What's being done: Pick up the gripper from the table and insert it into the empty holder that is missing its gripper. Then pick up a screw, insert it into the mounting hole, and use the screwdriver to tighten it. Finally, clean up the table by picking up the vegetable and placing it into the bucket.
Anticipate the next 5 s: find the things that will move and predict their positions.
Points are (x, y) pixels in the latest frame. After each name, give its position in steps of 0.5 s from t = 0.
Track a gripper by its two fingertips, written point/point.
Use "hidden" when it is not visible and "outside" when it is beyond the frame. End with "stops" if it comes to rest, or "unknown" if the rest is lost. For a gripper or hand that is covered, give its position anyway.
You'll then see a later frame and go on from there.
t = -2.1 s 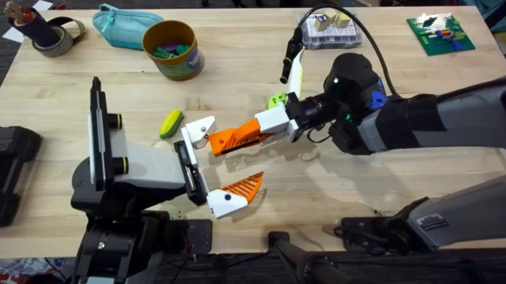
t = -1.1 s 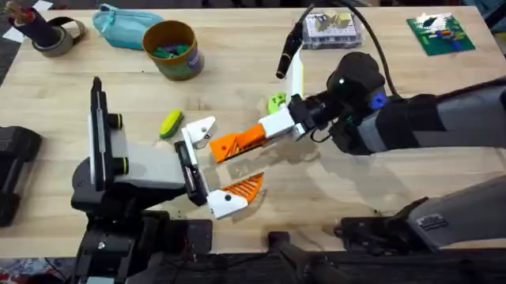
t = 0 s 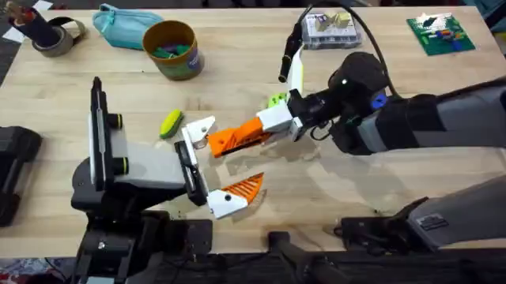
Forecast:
orange gripper finger: (231, 141) (231, 141) (230, 139) (230, 137) (227, 137) (225, 136) (224, 135) (222, 134) (221, 132) stops
robot's right gripper: (238, 140)/(238, 140) (238, 140)/(238, 140) (237, 137)/(237, 137) (236, 135)/(236, 135) (233, 135)/(233, 135) (231, 134)/(231, 134) (231, 134)/(231, 134) (228, 133)/(228, 133) (224, 130)/(224, 130) (219, 130)/(219, 130) (219, 130)/(219, 130)

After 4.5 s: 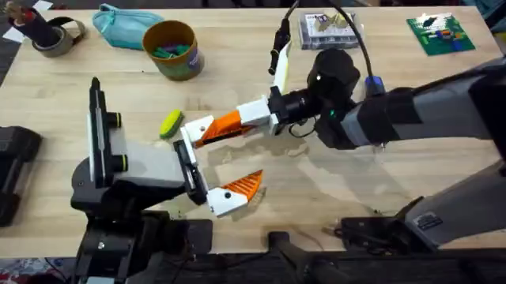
robot's right gripper: (219, 130)/(219, 130) (219, 130)/(219, 130) (218, 131)/(218, 131) (219, 131)/(219, 131) (219, 131)/(219, 131) (222, 131)/(222, 131) (222, 131)/(222, 131) (220, 131)/(220, 131) (220, 131)/(220, 131) (218, 128)/(221, 133) (214, 123)/(222, 140)

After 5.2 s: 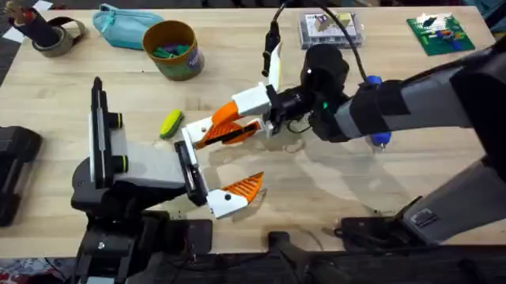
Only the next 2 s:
robot's right gripper: (216, 123)/(223, 139) (259, 58)/(256, 82) (263, 17)/(270, 44) (290, 32)/(315, 46) (322, 105)/(359, 98)

